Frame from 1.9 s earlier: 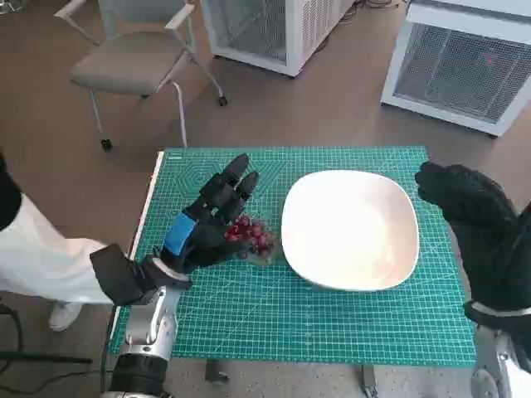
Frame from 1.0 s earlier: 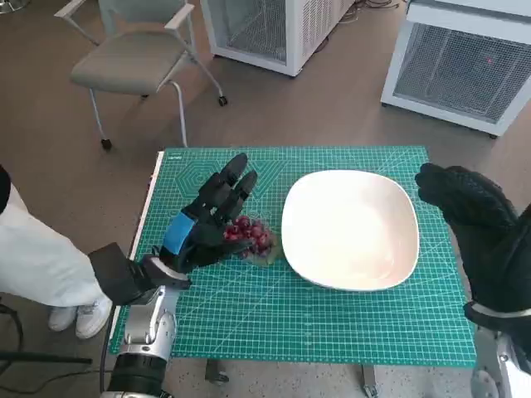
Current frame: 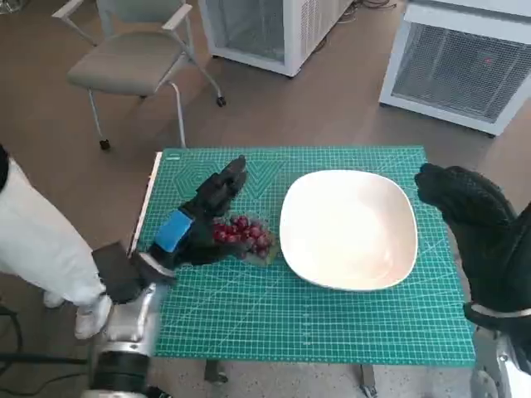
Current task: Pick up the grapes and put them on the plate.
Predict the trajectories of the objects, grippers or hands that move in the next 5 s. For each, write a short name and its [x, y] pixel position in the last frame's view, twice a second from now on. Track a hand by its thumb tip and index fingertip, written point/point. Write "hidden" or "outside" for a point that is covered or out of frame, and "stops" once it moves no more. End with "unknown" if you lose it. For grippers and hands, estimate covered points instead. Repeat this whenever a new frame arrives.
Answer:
left robot hand: [246, 247]/[242, 157] [229, 243]/[233, 154] [226, 248]/[240, 170] [222, 253]/[246, 185] [227, 251]/[254, 191] [231, 249]/[259, 198] [232, 248]/[257, 206] [232, 247]/[255, 211] stops
right black-gloved robot hand: [529, 208]/[424, 167] [529, 211]/[426, 167] [529, 212]/[427, 167] [529, 213]/[427, 167] [529, 214]/[428, 168] [529, 216]/[428, 170] [529, 219]/[429, 171] stops

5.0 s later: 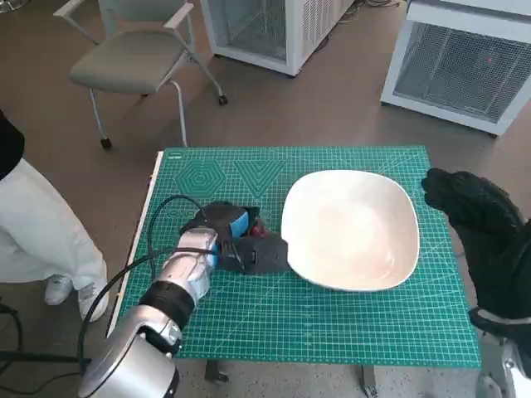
bunch of red grapes: [239, 236] [234, 235] [233, 234] [232, 233] [228, 231] [231, 205] [239, 190] [257, 192] [274, 195] [315, 195] [347, 204]
left robot hand: [234, 245]/[256, 215] [234, 241]/[253, 213] [233, 240]/[252, 212] [232, 240]/[251, 213] [229, 237]/[250, 212] [234, 214]/[254, 185] [243, 201]/[264, 169] [260, 202]/[283, 170] [276, 204]/[301, 171] [318, 204]/[345, 167] [350, 213]/[384, 175]

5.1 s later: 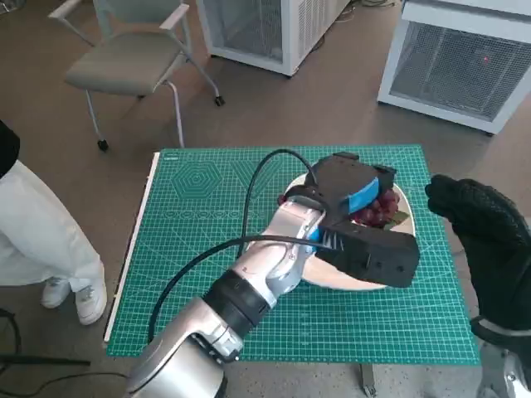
bunch of red grapes: [352, 206] [353, 206] [356, 219] [360, 231] [362, 236] stops
left robot hand: [355, 216]/[391, 177] [356, 216]/[392, 177] [356, 220]/[397, 177] [355, 225]/[403, 177] [355, 215]/[396, 161] [355, 199]/[380, 136] [344, 196]/[351, 126] [293, 199]/[294, 129] [269, 205]/[268, 134] [245, 212]/[243, 139] [231, 216]/[227, 142]

